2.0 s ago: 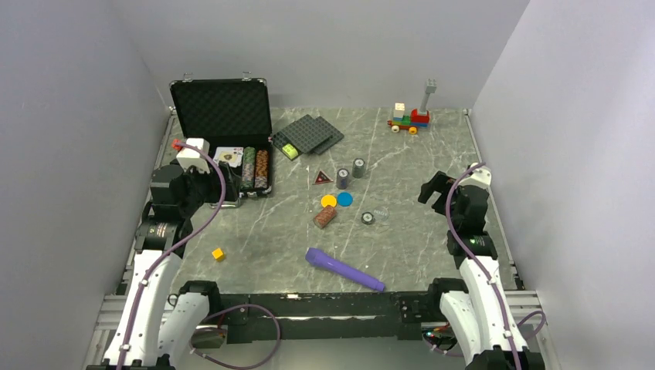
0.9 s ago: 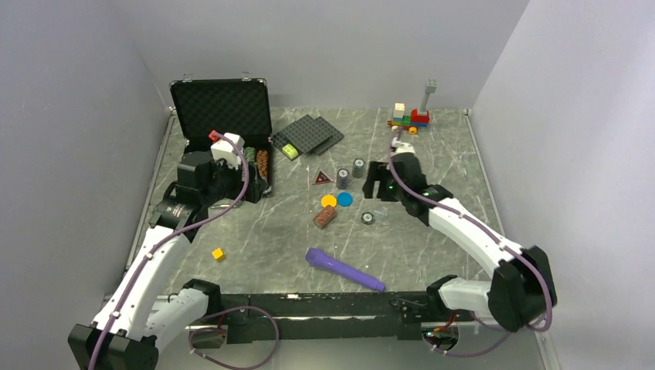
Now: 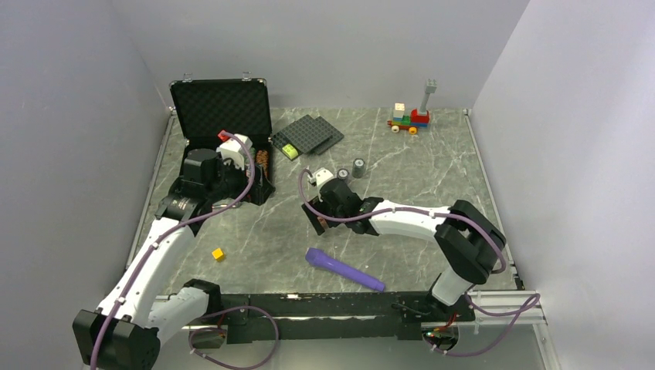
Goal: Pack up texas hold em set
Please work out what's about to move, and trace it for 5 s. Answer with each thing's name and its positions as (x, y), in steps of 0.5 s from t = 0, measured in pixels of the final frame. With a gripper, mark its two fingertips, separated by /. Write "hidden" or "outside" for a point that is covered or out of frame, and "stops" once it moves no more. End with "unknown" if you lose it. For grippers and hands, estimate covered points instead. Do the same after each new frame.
orange poker chip stack: (324, 216) (324, 216) (324, 216) (319, 213) (307, 223) (306, 219) (307, 216) hidden hidden (203, 164) (202, 153)
robot's left gripper: (249, 179)/(274, 187) (250, 179)/(275, 188) (253, 180)/(277, 189) (279, 190)/(294, 198) (304, 208)/(310, 215) (308, 216)/(312, 221) (309, 219)/(312, 221) (284, 201)/(290, 203) (225, 165)/(236, 166) (200, 165)/(211, 165) (198, 150)/(209, 151)
robot's right gripper: (314, 222)/(337, 206) (315, 222)/(336, 206) (317, 221)/(333, 208) (316, 221)/(331, 205) (300, 236)/(313, 213) (301, 227)/(315, 205) (301, 226)/(316, 204) (300, 222)/(324, 195) (297, 165)/(323, 150) (294, 169)/(317, 155) (291, 171)/(313, 156)

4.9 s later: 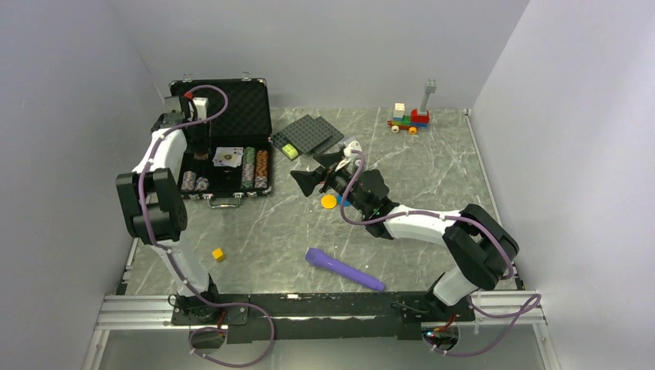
orange poker chip stack: (202, 152) (205, 160) (205, 164) (204, 169) (204, 171) (204, 170) (204, 169) (205, 168) (205, 168) (204, 172) (203, 175)
robot's left gripper: (198, 150)/(209, 150) (202, 159)/(213, 159) (202, 163)/(213, 164) (201, 168)/(211, 168) (196, 168)/(212, 169) (188, 163)/(206, 164) (190, 156)/(204, 156) (193, 151)/(207, 151) (196, 156)/(207, 156) (199, 165)/(209, 165) (198, 166)/(208, 165)

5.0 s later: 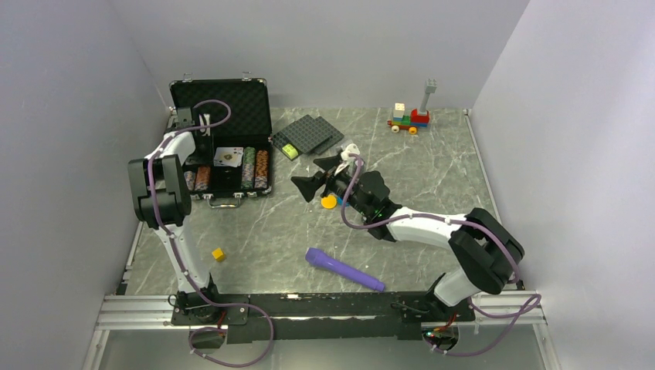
purple poker chip stack: hidden hidden (343, 179) (343, 179) (343, 179) (343, 179) (342, 179) (335, 182) (315, 195) (310, 198) (310, 198)
robot's left gripper: (198, 166)/(208, 166) (184, 162)/(208, 161) (187, 144)/(216, 144) (243, 174)/(268, 182) (248, 173)/(272, 182) (250, 173)/(274, 182) (250, 173)/(274, 182) (275, 177)/(293, 192) (298, 191)/(308, 214) (303, 196)/(310, 212) (307, 203)/(309, 209)
robot's right gripper: (291, 178)/(313, 161) (300, 175)/(324, 160) (316, 167)/(344, 156) (329, 175)/(355, 169) (334, 176)/(355, 173) (337, 177)/(352, 174) (337, 175)/(348, 173) (330, 172)/(341, 168) (310, 195)/(315, 190) (306, 202)/(309, 196) (305, 201)/(309, 196)

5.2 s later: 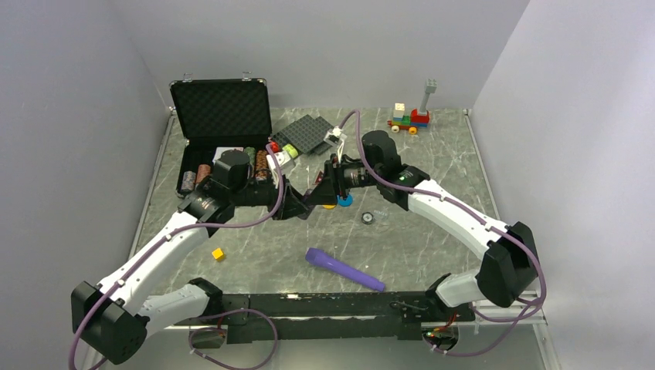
purple poker chip stack: (310, 198) (299, 195) (246, 168) (204, 148) (191, 155) (191, 160) stops
robot's left gripper: (306, 203)/(309, 209) (301, 203)/(305, 210) (242, 166)/(251, 168) (199, 145)/(208, 146) (189, 153)/(198, 154) (189, 159)/(197, 160) (189, 162)/(197, 162) (179, 158)/(197, 159) (182, 146)/(192, 147) (188, 149)/(196, 149) (194, 153)/(197, 153)
robot's right gripper: (306, 201)/(310, 196) (304, 194)/(316, 179) (314, 153)/(336, 142) (326, 159)/(349, 147) (327, 161)/(350, 148) (326, 162)/(350, 148) (325, 162)/(349, 149) (325, 162)/(348, 149) (320, 166)/(344, 154) stops

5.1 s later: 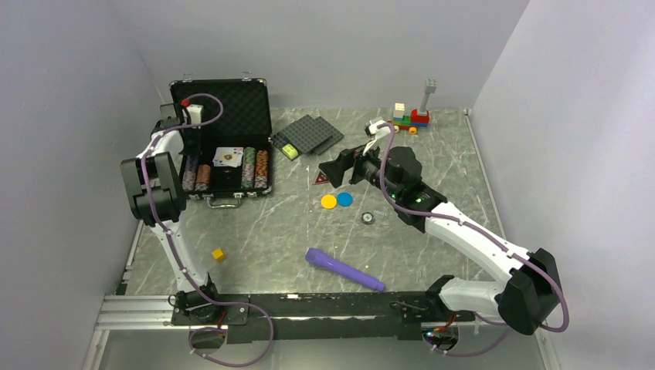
grey-green poker chip stack: hidden (358, 168) (358, 168) (358, 168) (358, 168) (358, 168) (358, 168) (344, 170) (321, 187) (305, 202) (305, 201)
robot's left gripper: (194, 153)/(196, 153) (190, 152)/(196, 153) (166, 140)/(190, 140) (200, 165)/(225, 165) (217, 177)/(242, 181) (219, 177)/(243, 181) (219, 177)/(243, 181) (250, 178)/(270, 188) (294, 200)/(303, 218) stops
robot's right gripper: (320, 164)/(344, 152) (325, 161)/(349, 149) (339, 163)/(367, 153) (358, 168)/(389, 162) (354, 176)/(381, 174) (351, 170)/(372, 169) (354, 166)/(363, 165) (345, 170)/(355, 168) (316, 192)/(321, 191) (302, 204)/(306, 202) (301, 204)/(305, 201)

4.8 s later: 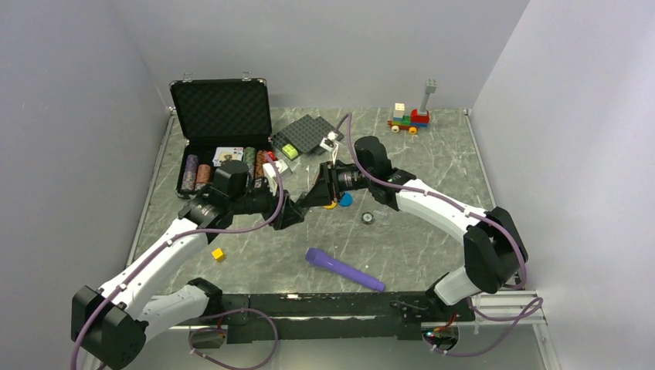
grey-green poker chip stack: (305, 201) (304, 201) (303, 201) (283, 193) (242, 163) (209, 146) (207, 154) stops
robot's left gripper: (296, 206)/(304, 218) (296, 206)/(303, 217) (298, 208)/(303, 215) (285, 204)/(292, 211) (233, 156)/(243, 158) (205, 145)/(215, 145) (204, 156)/(214, 156) (202, 159)/(212, 160) (202, 162)/(211, 162) (198, 158)/(215, 158) (195, 146)/(209, 146)
robot's right gripper: (301, 204)/(305, 201) (300, 205)/(304, 202) (300, 203)/(304, 200) (309, 178)/(324, 171) (329, 150)/(351, 143) (341, 153)/(365, 145) stops

